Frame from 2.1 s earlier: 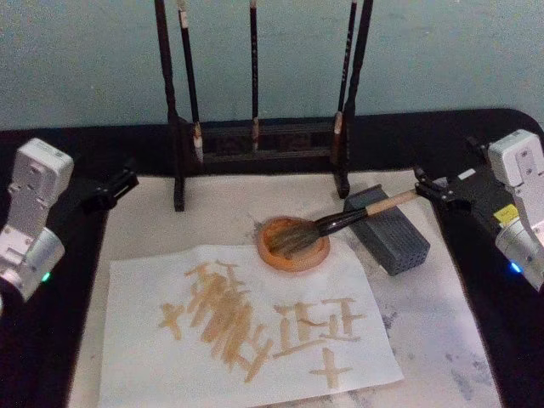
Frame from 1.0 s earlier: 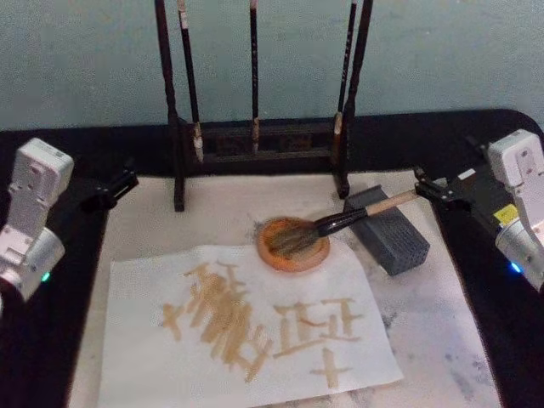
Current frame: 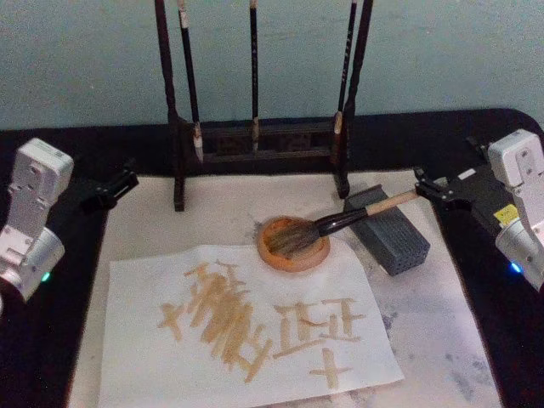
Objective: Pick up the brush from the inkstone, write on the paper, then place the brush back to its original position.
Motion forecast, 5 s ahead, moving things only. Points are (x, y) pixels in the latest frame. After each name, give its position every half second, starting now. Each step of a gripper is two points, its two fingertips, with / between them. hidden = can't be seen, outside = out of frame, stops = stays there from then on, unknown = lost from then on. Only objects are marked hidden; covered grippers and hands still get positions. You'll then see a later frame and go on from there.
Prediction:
robot's right gripper: (419, 173)/(468, 146) (417, 177)/(466, 151) (414, 192)/(464, 166) (407, 210)/(453, 189) (420, 200)/(455, 197) (437, 191)/(461, 204) (436, 191)/(456, 208) (431, 188)/(448, 207) (424, 182)/(439, 203) (417, 180)/(430, 202) (411, 180)/(421, 203)

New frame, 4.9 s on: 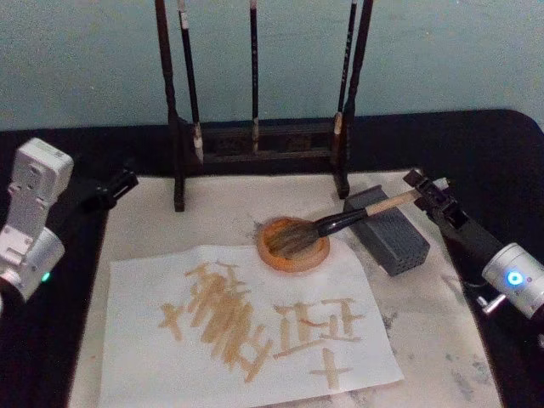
large calligraphy brush: (348, 218) (348, 218) (348, 218) (348, 219) (348, 220) (348, 221) (349, 214) (351, 204) (337, 206) (304, 235) (275, 248)
robot's right gripper: (411, 180)/(422, 203) (404, 181)/(415, 203) (405, 180)/(415, 203) (407, 184)/(413, 199) (411, 190)/(413, 195) (411, 190)/(413, 195) (416, 184)/(418, 188) (418, 164)/(420, 168) (397, 156)/(400, 158) (348, 179)/(353, 176) (307, 197)/(313, 193)

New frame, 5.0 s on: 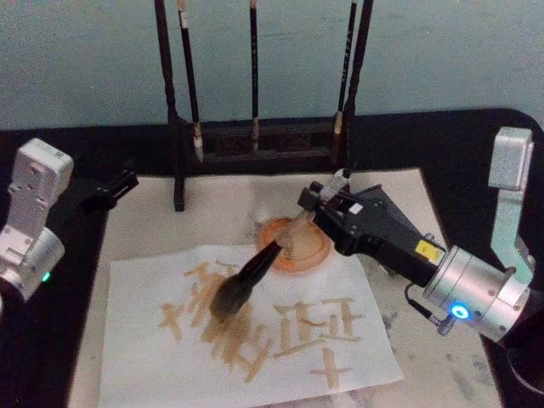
large calligraphy brush: (275, 248) (278, 257) (303, 252) (328, 245) (314, 242) (282, 269) (278, 282) (315, 274) (351, 252) (318, 239) (324, 247)
robot's right gripper: (307, 197)/(313, 193) (304, 210)/(310, 206) (341, 206)/(347, 203) (372, 201)/(378, 199) (355, 189)/(361, 186) (310, 216)/(316, 212) (308, 237)/(314, 234) (360, 226)/(365, 224) (399, 205)/(404, 203) (366, 191)/(371, 188) (328, 219)/(334, 215)

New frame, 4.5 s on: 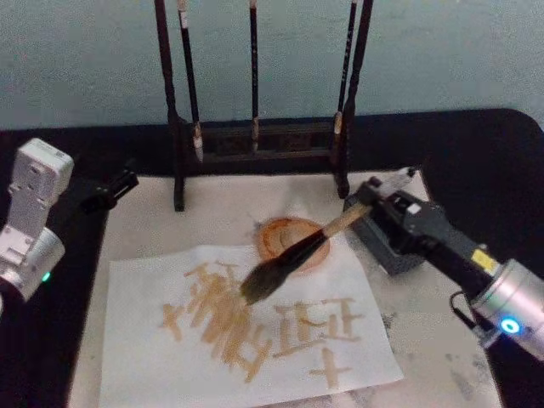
large calligraphy brush: (318, 239) (324, 247) (330, 255) (336, 249) (341, 224) (346, 199) (350, 193) (351, 200) (351, 208) (352, 211) (353, 213)
robot's right gripper: (366, 191)/(371, 188) (328, 219)/(334, 215) (354, 221)/(360, 218) (392, 210)/(397, 208) (404, 182)/(409, 180) (407, 147)/(411, 146) (407, 149)/(411, 150) (407, 160)/(411, 161) (407, 169)/(411, 171) (410, 174)/(413, 176) (412, 179)/(415, 182)

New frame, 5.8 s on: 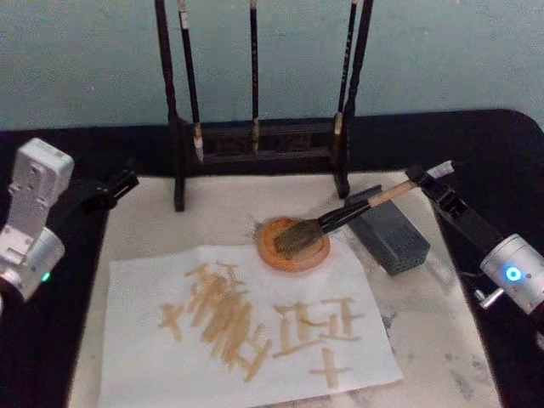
robot's right gripper: (414, 175)/(416, 178) (411, 180)/(414, 184) (409, 185)/(411, 189) (408, 184)/(411, 190) (408, 179)/(418, 196) (414, 184)/(436, 204) (430, 191)/(462, 204) (431, 201)/(479, 199) (389, 221)/(442, 195) (363, 240)/(414, 206) (365, 239)/(415, 206)

